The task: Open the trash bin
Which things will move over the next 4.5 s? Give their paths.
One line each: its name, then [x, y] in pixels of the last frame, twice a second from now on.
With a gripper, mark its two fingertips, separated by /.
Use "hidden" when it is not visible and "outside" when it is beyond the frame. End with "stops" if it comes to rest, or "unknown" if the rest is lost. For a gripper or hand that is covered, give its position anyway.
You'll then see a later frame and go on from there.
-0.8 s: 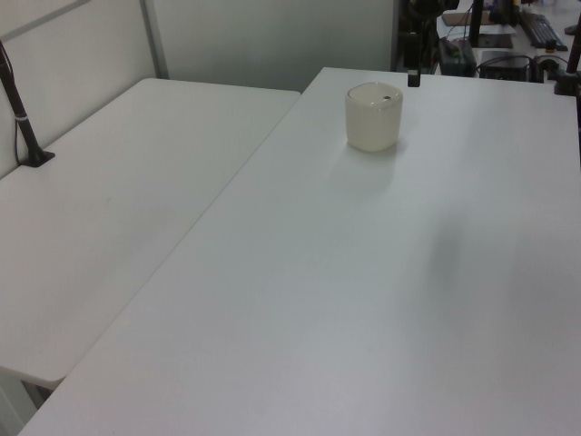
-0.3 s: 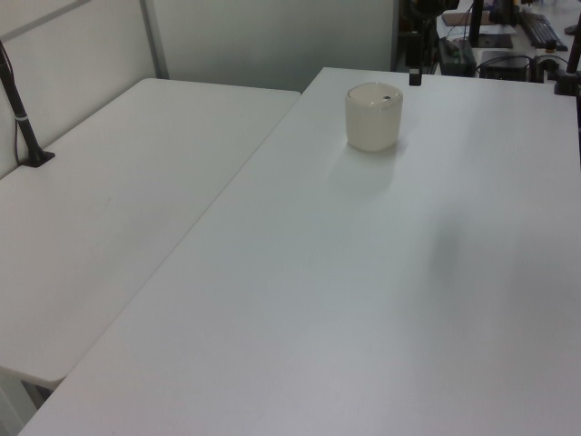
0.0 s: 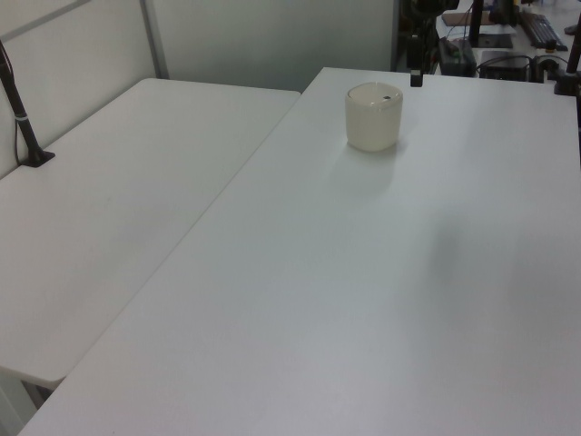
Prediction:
cream trash bin lid: [373, 94] [373, 94] [373, 94] [373, 94] [373, 94] [373, 93] [365, 79] [361, 70] stops
gripper: [422, 70]/[414, 85] [418, 82]/[418, 82] [413, 76]/[413, 76] [395, 74]/[395, 74] [390, 83]/[390, 83] [387, 94]/[387, 94] [382, 88]/[382, 88] [388, 70]/[388, 70] [402, 70]/[401, 71] [415, 68]/[410, 77]

